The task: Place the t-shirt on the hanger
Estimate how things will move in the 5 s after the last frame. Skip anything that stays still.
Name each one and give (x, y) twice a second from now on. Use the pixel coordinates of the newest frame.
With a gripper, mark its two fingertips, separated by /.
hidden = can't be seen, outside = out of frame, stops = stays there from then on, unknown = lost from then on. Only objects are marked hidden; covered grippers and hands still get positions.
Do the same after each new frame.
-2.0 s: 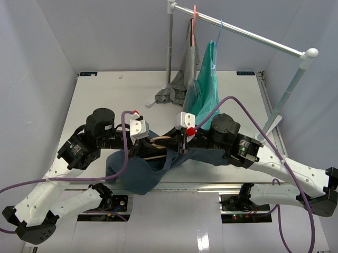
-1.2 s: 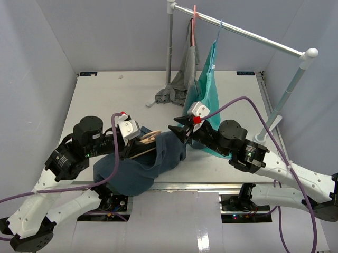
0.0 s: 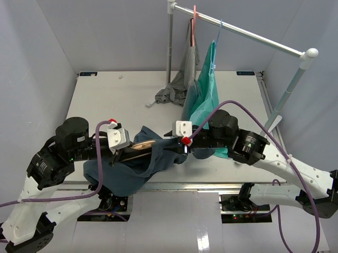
dark blue t-shirt: (139, 162) (145, 162) (146, 162) (144, 162) (149, 162) (152, 162) (151, 154) (152, 129) (154, 134) (160, 148) (164, 153)
beige hanger: (138, 151) (145, 147) (146, 145) (148, 145) (155, 146) (159, 146) (155, 133) (141, 100) (146, 106) (156, 126) (160, 132)
robot's left gripper: (140, 148)/(141, 151) (144, 143)/(145, 146) (139, 142)/(140, 145) (140, 144)/(141, 146) (149, 144)/(149, 147) (154, 144)/(154, 146) (142, 121)/(150, 134) (85, 102)/(108, 110) (116, 108)/(131, 122) (141, 109)/(150, 129) (155, 125)/(158, 143)
robot's right gripper: (163, 149)/(163, 136) (170, 141)/(170, 137) (181, 137)/(183, 129) (183, 139)/(187, 122) (168, 139)/(167, 119) (156, 140)/(155, 130) (144, 119)/(144, 119) (135, 87)/(135, 87) (142, 93)/(142, 93) (154, 117)/(154, 116) (153, 120)/(153, 120)

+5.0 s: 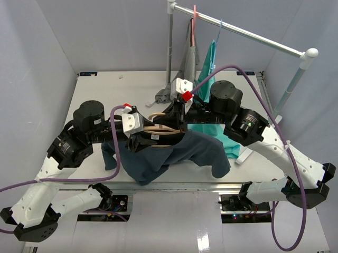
dark blue t-shirt: (164, 153) (162, 136) (167, 106) (186, 128) (195, 148) (189, 152) (185, 155) (179, 156) (174, 156) (182, 156) (189, 156)
beige hanger: (160, 132) (161, 108) (166, 64) (177, 93) (180, 125) (177, 135) (173, 140) (168, 143) (166, 144) (185, 142) (205, 140)
teal t-shirt: (210, 110) (211, 110) (212, 110) (212, 107) (213, 102) (214, 101) (214, 100) (214, 100) (213, 100) (212, 100) (210, 99)
robot's left gripper: (155, 125)/(158, 143) (122, 91)/(139, 105) (96, 91)/(117, 100) (120, 99)/(136, 115) (153, 112)/(159, 133) (165, 132)/(164, 149) (163, 139)/(163, 143) (158, 140)/(158, 143) (156, 144)/(156, 147) (151, 125)/(157, 147) (133, 104)/(149, 121)
robot's right gripper: (153, 120)/(153, 120) (151, 90)/(151, 90) (172, 36)/(172, 36) (171, 80)/(171, 80) (177, 117)/(177, 117) (168, 124)/(168, 124) (162, 128)/(162, 126) (174, 143)/(177, 124) (174, 144)/(175, 140) (190, 145)/(191, 143) (212, 150)/(214, 149)

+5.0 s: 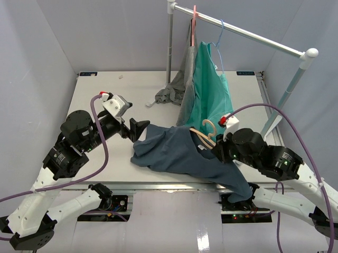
dark blue t-shirt: (189, 156) (202, 156) (217, 151) (221, 151) (220, 151) (221, 151) (222, 151) (223, 152) (219, 151) (219, 148) (221, 144)
beige hanger: (205, 140) (225, 147) (245, 145) (244, 141) (228, 132) (229, 127) (230, 123) (231, 120) (224, 119) (228, 116) (238, 113)
teal t-shirt: (210, 99) (217, 96) (227, 94) (225, 95) (222, 96) (220, 93) (217, 91) (215, 89) (213, 89) (216, 78) (202, 79)
light blue wire hanger: (218, 52) (219, 51) (220, 51) (219, 51) (217, 51) (216, 51) (216, 51) (215, 51) (215, 51) (217, 49) (202, 43)
robot's left gripper: (133, 104)/(149, 121) (137, 106)/(153, 121) (136, 106)/(152, 121) (139, 107)/(154, 123) (140, 108)/(155, 124) (141, 109)/(155, 124) (152, 109)/(165, 124) (190, 100)/(198, 108) (201, 97)/(213, 106) (196, 94)/(196, 95) (181, 85)/(182, 85)
robot's right gripper: (212, 150)/(214, 149) (226, 158)/(228, 158) (241, 155)/(243, 155) (250, 151)/(252, 152) (229, 135)/(232, 135) (244, 128)/(247, 127) (242, 126)/(245, 125) (230, 129)/(233, 129) (224, 129)/(227, 128) (229, 127)/(232, 126) (238, 128)/(241, 127)

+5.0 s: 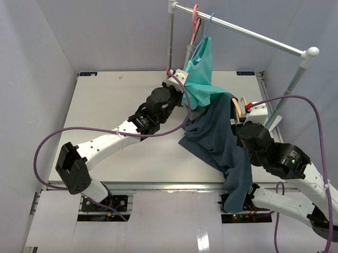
dark blue t-shirt: (221, 143) (231, 126) (240, 123) (235, 119) (229, 116) (230, 110) (231, 104) stops
beige hanger: (239, 113) (261, 90) (275, 83) (259, 66) (255, 58) (257, 55) (258, 49) (257, 52) stops
teal t-shirt: (201, 79) (202, 76) (196, 80) (198, 84) (205, 90) (210, 89) (216, 87) stops
light blue wire hanger: (201, 42) (197, 40) (195, 40) (203, 44) (216, 51) stops
robot's left gripper: (180, 85)/(181, 85) (178, 81)/(179, 81) (176, 80)/(177, 81) (188, 91)/(189, 91) (185, 95)/(195, 103) (159, 99)/(173, 106) (152, 111)/(169, 120) (152, 115)/(168, 124) stops
robot's right gripper: (240, 128)/(243, 128) (258, 105)/(261, 105) (282, 106)/(286, 107) (248, 85)/(252, 85) (255, 72)/(259, 72) (258, 67)/(262, 68) (253, 61)/(255, 61) (251, 66)/(254, 67) (252, 67)/(254, 67) (251, 65)/(255, 66) (242, 63)/(262, 68)

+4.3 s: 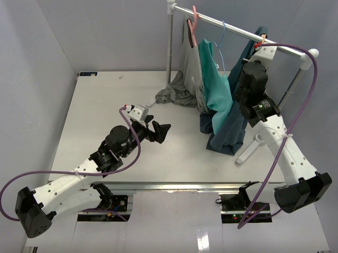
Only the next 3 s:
robot's left gripper: (154, 116)/(170, 124) (153, 115)/(169, 124) (152, 115)/(167, 124) (153, 125)/(168, 133) (149, 126)/(164, 136) (150, 131)/(163, 143) (148, 132)/(160, 145)
robot's right gripper: (252, 66)/(254, 67) (248, 64)/(258, 67) (247, 62)/(271, 68) (237, 63)/(262, 64) (172, 113)/(192, 102) (195, 139)/(213, 131) (194, 141)/(212, 134)

